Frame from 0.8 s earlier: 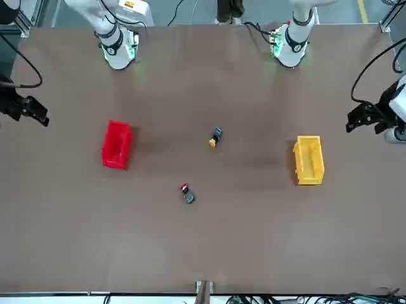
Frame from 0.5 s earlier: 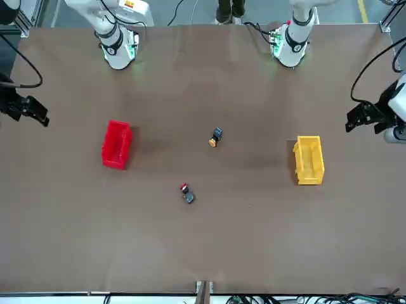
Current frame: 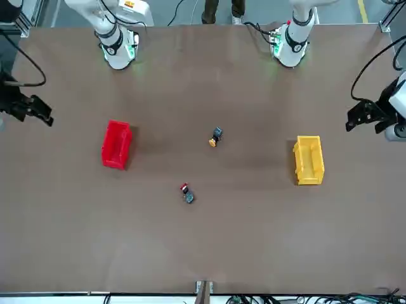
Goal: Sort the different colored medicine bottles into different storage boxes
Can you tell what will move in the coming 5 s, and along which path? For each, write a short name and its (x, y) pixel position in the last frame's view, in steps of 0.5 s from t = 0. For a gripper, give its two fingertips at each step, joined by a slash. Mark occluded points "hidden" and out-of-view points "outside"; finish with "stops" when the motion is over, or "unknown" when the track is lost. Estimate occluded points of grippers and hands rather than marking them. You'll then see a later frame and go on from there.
small dark bottle with red cap: (187, 193) (187, 193) (187, 193) (187, 193) (187, 193) (187, 193) (187, 193) (187, 194) (181, 199) (139, 209) (110, 180)
left gripper: (50, 126)/(53, 120) (85, 143)/(89, 137) (119, 160)/(124, 155) (154, 177)/(160, 173) (172, 186)/(181, 181) (182, 194)/(192, 189) (183, 196)/(192, 191) (183, 197)/(191, 192) (177, 201)/(186, 197) (136, 211)/(145, 207) (109, 183)/(115, 177)
right gripper: (348, 131)/(347, 125) (330, 137)/(329, 130) (312, 142)/(310, 136) (294, 148)/(292, 141) (260, 148)/(261, 145) (232, 144)/(240, 147) (214, 137)/(224, 141) (212, 135)/(221, 139) stops

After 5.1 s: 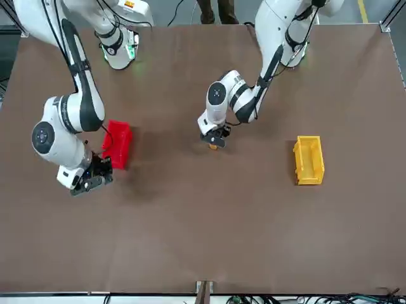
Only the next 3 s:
small dark bottle with red cap: (106, 173) (103, 155) (109, 148) (114, 140) stops
small dark bottle with yellow cap: (216, 139) (247, 143) (276, 150) (306, 156) stops
left gripper: (105, 175)/(111, 170) (103, 156)/(106, 150) (106, 153)/(109, 147) (110, 149)/(112, 143) (96, 154)/(98, 147) (78, 160)/(79, 153) (57, 152)/(59, 146)
right gripper: (213, 137)/(221, 141) (244, 140)/(252, 143) (273, 148)/(281, 149) (302, 157)/(310, 156) (313, 157)/(317, 154) (319, 156)/(318, 150) (354, 140)/(353, 134)

